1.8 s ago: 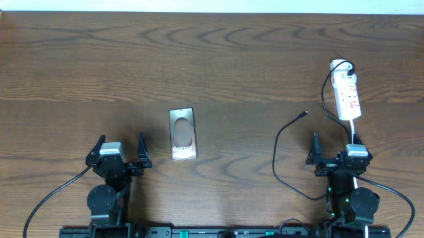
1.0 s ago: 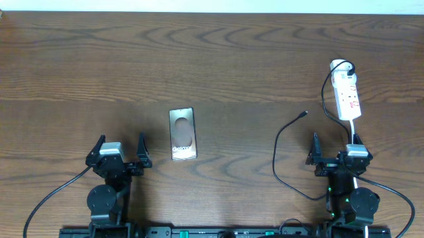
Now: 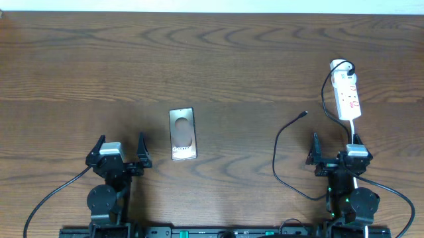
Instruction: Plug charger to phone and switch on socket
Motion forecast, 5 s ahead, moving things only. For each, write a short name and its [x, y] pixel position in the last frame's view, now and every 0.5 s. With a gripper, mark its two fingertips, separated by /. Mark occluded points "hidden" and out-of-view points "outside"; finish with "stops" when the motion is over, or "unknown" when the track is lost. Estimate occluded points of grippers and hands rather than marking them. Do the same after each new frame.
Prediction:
robot's left gripper: [105, 136]/[141, 134] [106, 139]/[141, 135] [107, 124]/[144, 121] [125, 102]/[165, 103] [145, 103]/[182, 106] [154, 111]/[187, 114] [160, 127]/[191, 126] [166, 128]/[197, 126] [168, 129]/[198, 127] [168, 134]/[197, 132] [169, 134]/[198, 133]

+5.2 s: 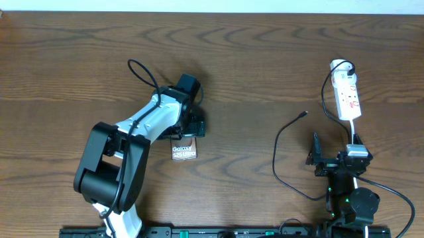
Galaxy smartphone: [183, 134] [183, 134] [183, 134] [183, 134] [183, 135] [187, 131] [198, 129] [220, 122] [230, 113] [233, 102] [236, 96]
robot's left gripper: [170, 135]/[198, 134] [170, 134]/[198, 133] [173, 133]/[196, 132] [174, 133]/[195, 132] [173, 134]/[195, 133] [177, 133]/[199, 132] [188, 127]/[210, 125] [214, 123]/[232, 121] [226, 110]/[237, 104] [231, 100]/[239, 89] [233, 103]/[240, 84]

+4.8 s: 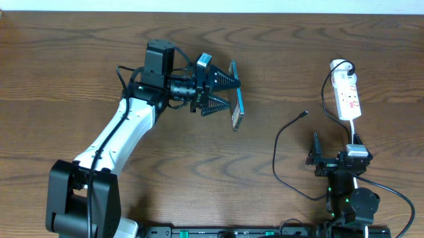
Galaxy smartphone: [236, 95] [236, 96] [237, 97] [237, 97] [237, 97] [237, 97] [237, 95] [237, 92] [237, 89] [237, 83] [234, 76]
robot's left gripper: [232, 102]/[239, 85] [233, 104]/[240, 84] [233, 105]/[240, 85] [233, 105]/[240, 85] [233, 105]/[240, 85] [233, 105]/[240, 85] [233, 104]/[240, 84] [235, 97]/[241, 80] [236, 94]/[241, 82] [234, 86]/[241, 79] [231, 79]/[240, 74]

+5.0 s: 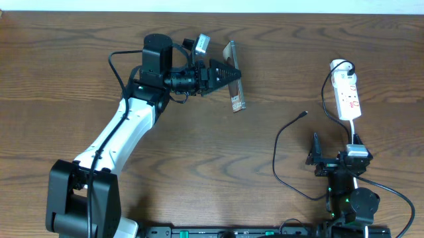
Galaxy smartphone: [234, 76] [225, 83] [223, 86] [224, 90] [227, 92] stops
robot's left gripper: [231, 79]/[240, 74] [218, 87]/[232, 78] [213, 90]/[227, 80] [218, 94]/[231, 83] [222, 97]/[234, 85] [222, 97]/[234, 85] [223, 98]/[234, 85] stops
robot's right gripper: [315, 135]/[352, 136] [315, 135]/[352, 136] [315, 135]/[352, 136] [315, 135]/[352, 136] [315, 135]/[352, 136] [311, 133]/[336, 137] [298, 139]/[320, 140] [296, 166]/[322, 166] [282, 167]/[306, 152] [293, 144]/[322, 131] [282, 124]/[313, 113]

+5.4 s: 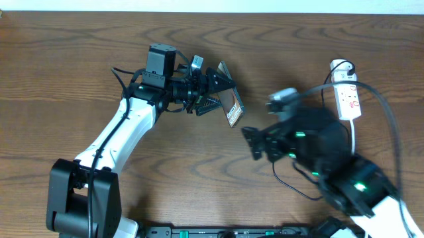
Galaxy smartphone: [229, 95] [229, 95] [229, 95] [229, 95] [229, 95] [230, 96] [241, 99] [280, 115] [277, 123] [240, 115] [232, 120]
robot's left gripper: [224, 100]/[234, 85] [224, 100]/[234, 85] [224, 100]/[234, 84] [224, 101]/[234, 84] [224, 101]/[234, 83] [225, 100]/[233, 84] [220, 80]/[231, 61] [162, 70]/[177, 55] [105, 140]/[135, 119] [102, 189]/[133, 169] [153, 147]/[168, 137]
robot's right gripper: [241, 129]/[275, 112] [223, 116]/[257, 106] [225, 113]/[255, 109] [228, 111]/[248, 109] [230, 109]/[241, 108] [233, 110]/[233, 110] [241, 111]/[241, 111] [295, 137]/[295, 137] [274, 133]/[274, 133] [245, 132]/[245, 132] [242, 142]/[242, 142]

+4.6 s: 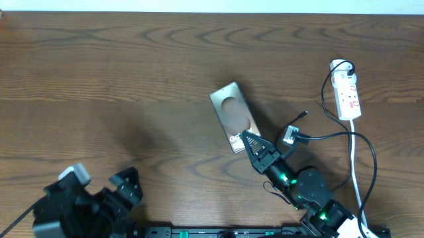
Galaxy smartphone: [235, 117] [231, 121] [227, 122] [222, 119] [220, 120] [222, 116] [224, 113] [224, 111] [221, 109] [216, 107] [204, 107]
robot's left gripper: [107, 186]/[136, 167] [158, 148]/[170, 136] [172, 136]/[181, 126] [193, 131]/[202, 124] [212, 125]/[218, 115] [222, 119]/[227, 111] [223, 113]/[224, 112] [225, 111]/[225, 111] [225, 112]/[226, 112] [211, 105]/[212, 104] [201, 106]/[202, 106]
robot's right gripper: [244, 134]/[244, 134] [242, 142]/[242, 142] [239, 137]/[239, 137] [235, 135]/[235, 135] [233, 136]/[233, 136] [235, 134]/[235, 134] [235, 131]/[235, 131] [233, 134]/[232, 135] [230, 137]/[228, 140] [225, 142]/[223, 149] [226, 143]/[234, 142]

